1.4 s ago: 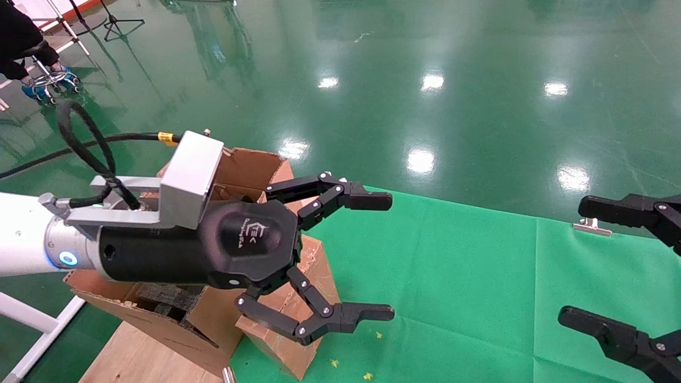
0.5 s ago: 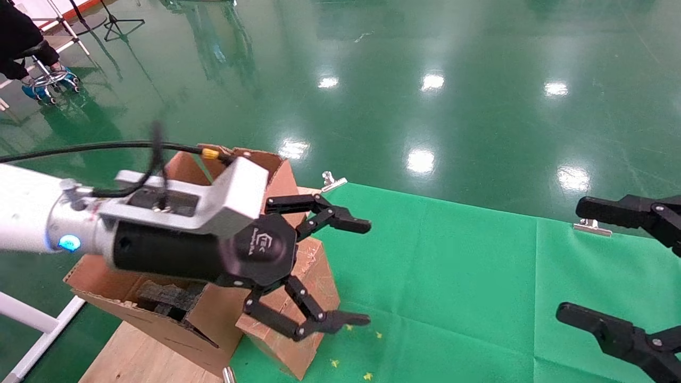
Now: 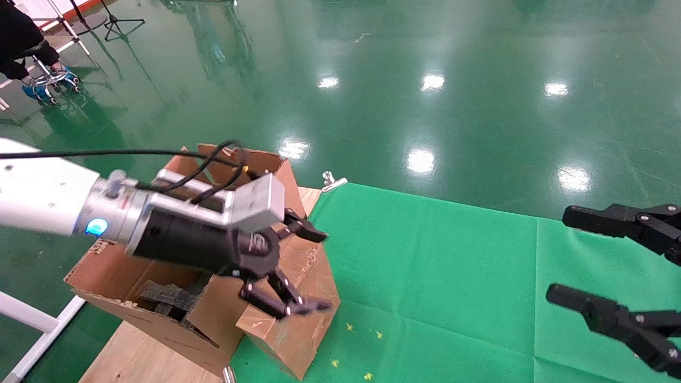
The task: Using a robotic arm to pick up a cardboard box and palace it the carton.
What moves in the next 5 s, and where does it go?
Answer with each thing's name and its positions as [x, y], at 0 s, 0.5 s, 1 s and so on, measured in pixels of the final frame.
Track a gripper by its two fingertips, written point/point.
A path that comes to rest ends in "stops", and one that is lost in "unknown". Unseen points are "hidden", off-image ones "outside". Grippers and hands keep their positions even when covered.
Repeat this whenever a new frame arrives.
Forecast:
small brown cardboard box: [289, 305] [289, 305] [289, 305] [289, 305] [289, 306] [276, 300] [225, 270] [173, 240] [148, 227] [161, 237] [168, 244]
robot's left gripper: [338, 317]/[336, 258] [318, 291]/[303, 248] [316, 319]/[301, 276] [316, 324]/[302, 281] [317, 321]/[304, 283] [319, 287]/[311, 265] [246, 146]/[240, 137] [180, 189]/[174, 183] [172, 200]/[165, 195] [187, 216]/[181, 212] [192, 231]/[186, 228]

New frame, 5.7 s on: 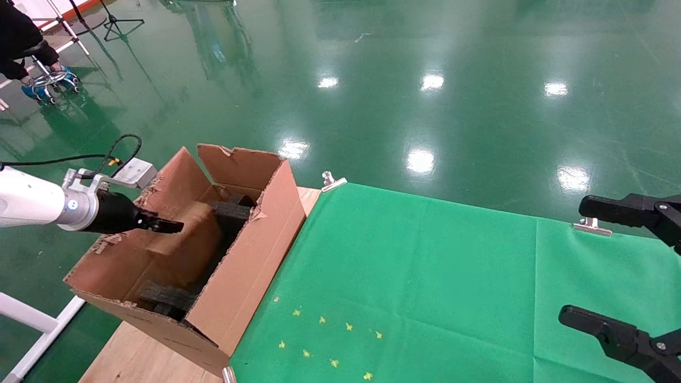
small brown cardboard box: [183, 250] [192, 258] [200, 266] [205, 271] stops
robot's left gripper: [197, 227]/[182, 219] [231, 177]/[208, 160] [253, 162]/[229, 139] [294, 171]/[273, 142] [341, 194]/[324, 153] [385, 244]/[374, 181] [421, 349]/[420, 238] [425, 378]/[427, 252] [424, 366]/[424, 247] stops

